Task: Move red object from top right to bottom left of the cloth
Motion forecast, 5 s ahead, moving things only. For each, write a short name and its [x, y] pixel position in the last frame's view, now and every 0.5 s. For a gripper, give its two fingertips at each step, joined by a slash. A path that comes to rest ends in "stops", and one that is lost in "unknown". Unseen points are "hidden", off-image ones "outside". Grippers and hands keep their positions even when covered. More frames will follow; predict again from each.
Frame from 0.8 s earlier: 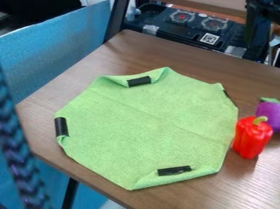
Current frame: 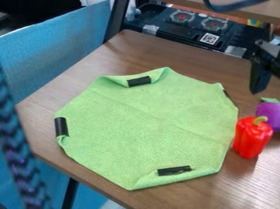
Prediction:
red bell pepper: [252, 137] [252, 137] [252, 137] [251, 137] [243, 127] [222, 104] [194, 90] [151, 90] [109, 101] [89, 111] [83, 111]
black robot gripper: [253, 93]/[278, 107] [250, 106]/[278, 121] [245, 113]/[278, 132] [250, 120]/[268, 130] [244, 113]/[253, 117] [220, 88]/[228, 91] [189, 73]/[198, 75] [145, 74]/[154, 75] [103, 87]/[111, 89] [85, 96]/[93, 99] [79, 96]/[87, 99]

